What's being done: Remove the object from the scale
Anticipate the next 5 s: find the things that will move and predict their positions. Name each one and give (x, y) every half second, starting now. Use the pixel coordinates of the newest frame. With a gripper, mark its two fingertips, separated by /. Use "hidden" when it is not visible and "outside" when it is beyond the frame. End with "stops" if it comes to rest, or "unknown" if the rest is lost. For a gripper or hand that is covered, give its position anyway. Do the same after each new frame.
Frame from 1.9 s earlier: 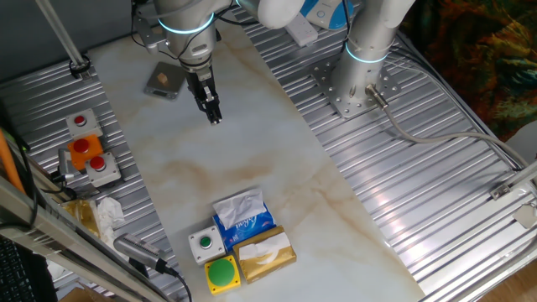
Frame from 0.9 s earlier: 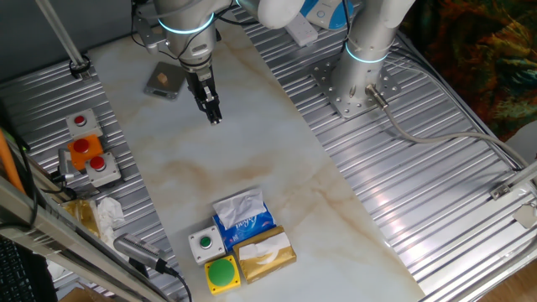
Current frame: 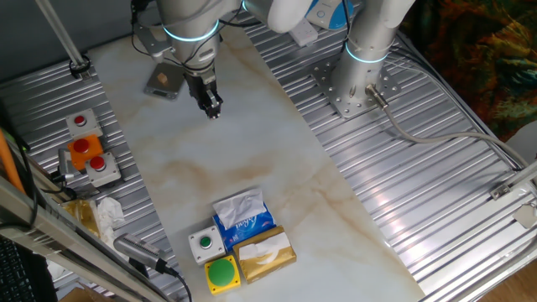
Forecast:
gripper: (213, 118)/(201, 101) (207, 113)/(205, 109) (206, 109)/(206, 109) (206, 107)/(206, 107) (200, 96)/(200, 96) (175, 72)/(175, 72) (161, 62)/(161, 62) (158, 71)/(158, 71) (157, 71)/(157, 71) stops

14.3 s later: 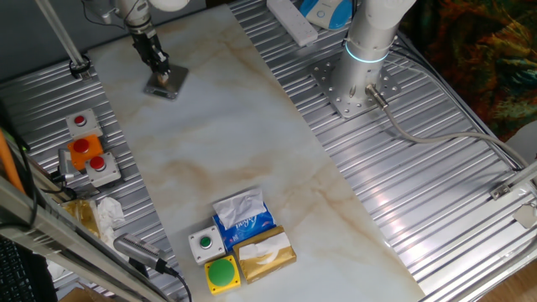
small wooden block: (162, 78) (162, 78) (162, 77) (162, 77) (162, 77) (162, 77) (160, 74) (162, 73) (168, 83) (169, 94) (167, 98)
gripper: (165, 80)/(157, 75) (165, 82)/(157, 76) (163, 81)/(159, 78) (163, 80)/(160, 78) (163, 80)/(159, 78) (163, 80)/(160, 78) (162, 77)/(158, 75) (163, 73)/(159, 71) (172, 89)/(168, 86) (169, 100)/(166, 97) (168, 101)/(165, 98)

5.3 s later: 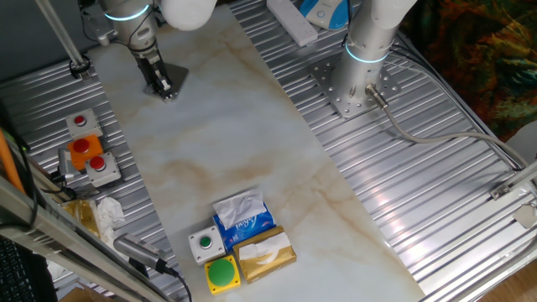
small wooden block: (167, 98) (167, 98) (167, 98) (168, 98) (169, 98) (172, 102) (176, 109) (181, 115) (191, 121) (194, 124) (196, 128)
gripper: (168, 101)/(165, 97) (167, 102)/(164, 98) (167, 101)/(165, 98) (168, 101)/(165, 98) (167, 101)/(164, 98) (168, 101)/(164, 98) (171, 108)/(168, 104) (181, 119)/(178, 115) (191, 124)/(188, 120) (193, 127)/(190, 123) (195, 130)/(192, 127)

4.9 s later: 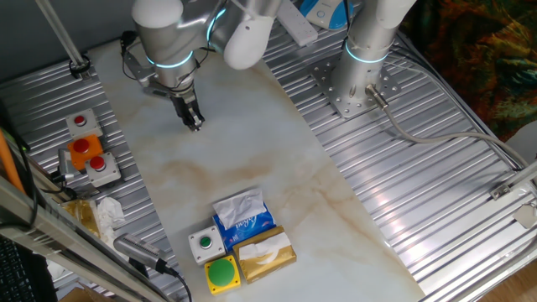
gripper: (195, 130)/(192, 127) (196, 131)/(194, 127) (197, 132)/(194, 128) (197, 132)/(195, 127) (200, 135)/(192, 123) (200, 134)/(192, 121) (199, 129)/(193, 119) (198, 124)/(195, 120) (191, 115)/(191, 115) (186, 112)/(186, 112) (187, 111)/(187, 111)

